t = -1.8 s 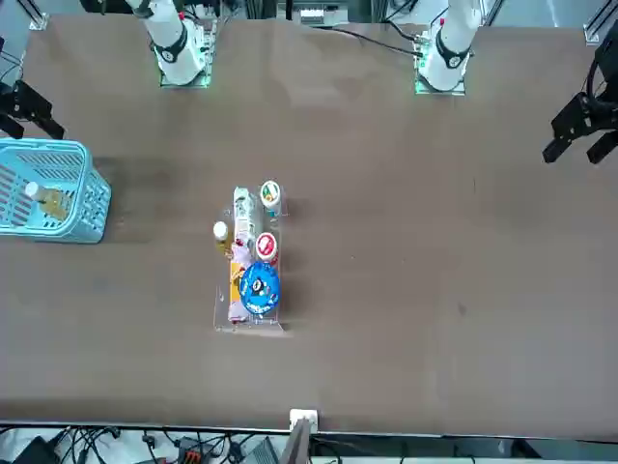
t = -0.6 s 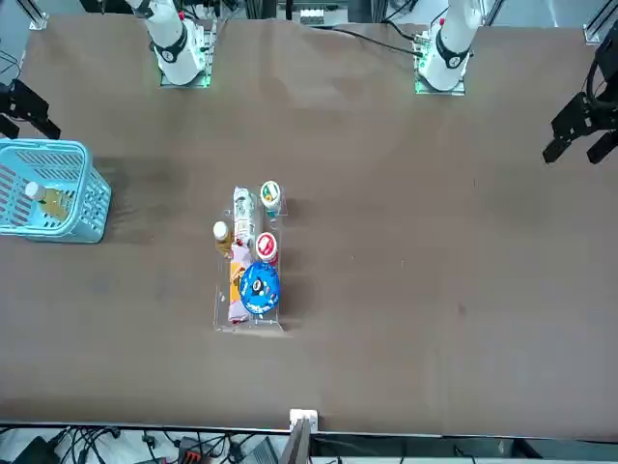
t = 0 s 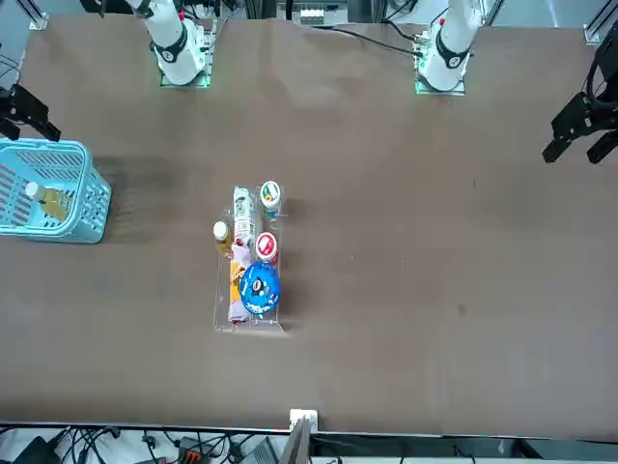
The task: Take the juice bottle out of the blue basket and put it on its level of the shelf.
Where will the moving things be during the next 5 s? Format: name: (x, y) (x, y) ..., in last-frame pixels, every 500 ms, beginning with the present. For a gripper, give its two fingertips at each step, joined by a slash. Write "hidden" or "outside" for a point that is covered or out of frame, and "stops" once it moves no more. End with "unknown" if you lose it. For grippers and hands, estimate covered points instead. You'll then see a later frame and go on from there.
left gripper: (56, 138)/(14, 136) (49, 139)/(7, 136) (37, 142)/(1, 139) (16, 152)/(0, 150) (6, 163)/(0, 161) (8, 174)/(0, 175) (25, 182)/(2, 183) (37, 185)/(7, 185) (39, 186)/(10, 187) (45, 190)/(16, 190) (49, 194)/(22, 194)

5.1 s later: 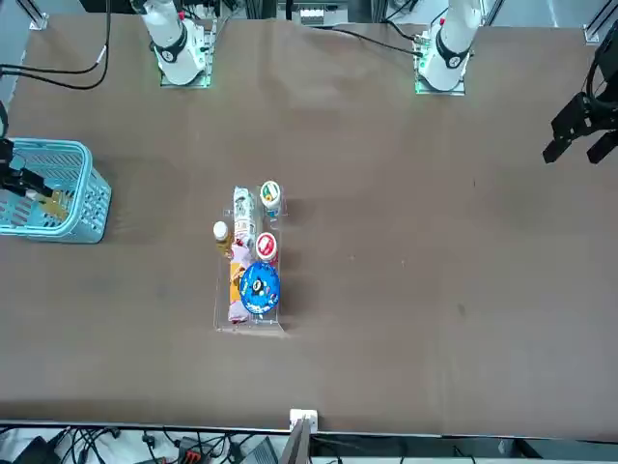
yellow juice bottle with white cap: (50, 201) (50, 201) (50, 201) (50, 201) (50, 201) (51, 201) (51, 201) (45, 195) (40, 192) (36, 193) (31, 193)
left gripper: (50, 194)/(23, 194) (53, 196)/(27, 196) (56, 198)/(30, 198) (57, 198)/(32, 198) (56, 198)/(36, 200) (54, 197)/(43, 202) (54, 197)/(43, 202) (42, 188)/(31, 194) (35, 183)/(23, 190) (31, 183)/(19, 191) (28, 184)/(14, 192)

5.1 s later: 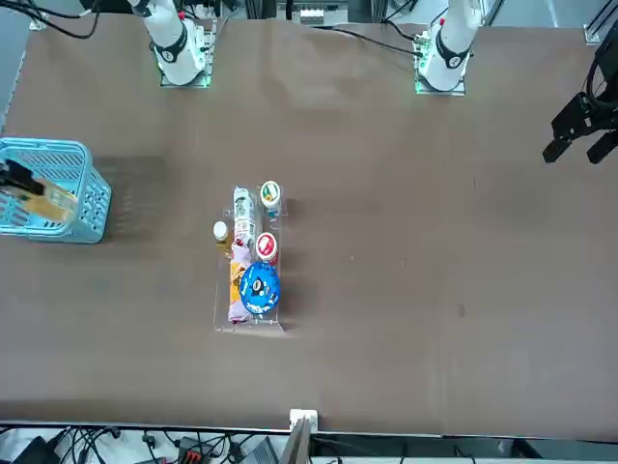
yellow juice bottle with white cap: (43, 199) (84, 222) (113, 235) (135, 243) (157, 251) (178, 259) (196, 265) (210, 270) (217, 275) stops
left gripper: (41, 189)/(27, 198) (86, 213)/(71, 223) (116, 225)/(102, 235) (138, 234)/(125, 244) (159, 242)/(147, 253) (179, 250)/(169, 262) (198, 257)/(190, 270) (211, 261)/(204, 275) (218, 266)/(212, 281) stops

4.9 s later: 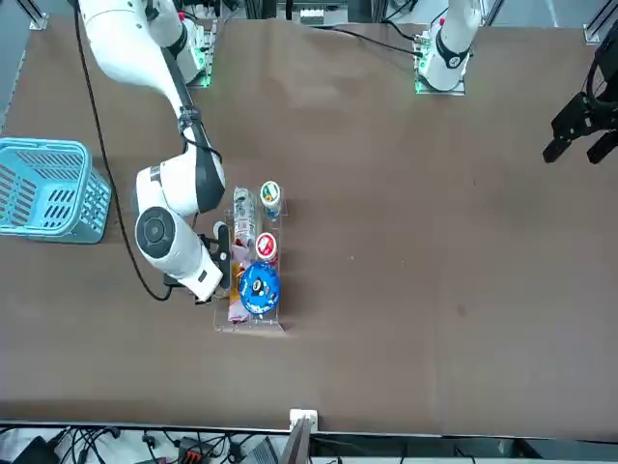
left gripper: (219, 271)/(213, 285) (220, 271)/(214, 285) (222, 271)/(217, 285) (223, 270)/(218, 285) (223, 269)/(218, 286) (221, 264)/(215, 292) (218, 260)/(211, 297) (183, 251)/(173, 292) (147, 239)/(131, 283) (112, 218)/(81, 255) (82, 201)/(42, 222)

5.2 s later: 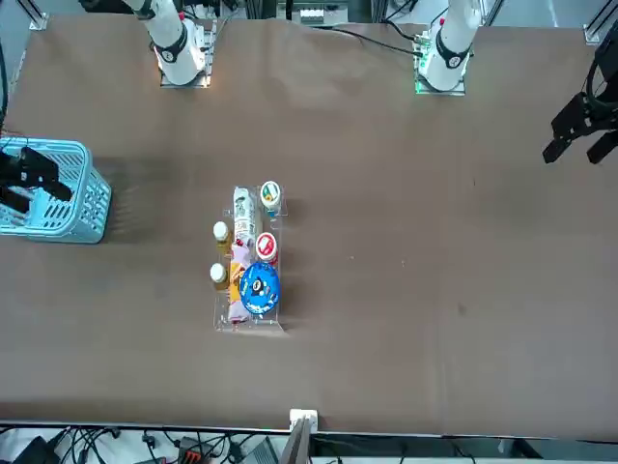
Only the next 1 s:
left gripper: (68, 195)/(26, 207) (76, 178)/(36, 183) (82, 164)/(43, 165)

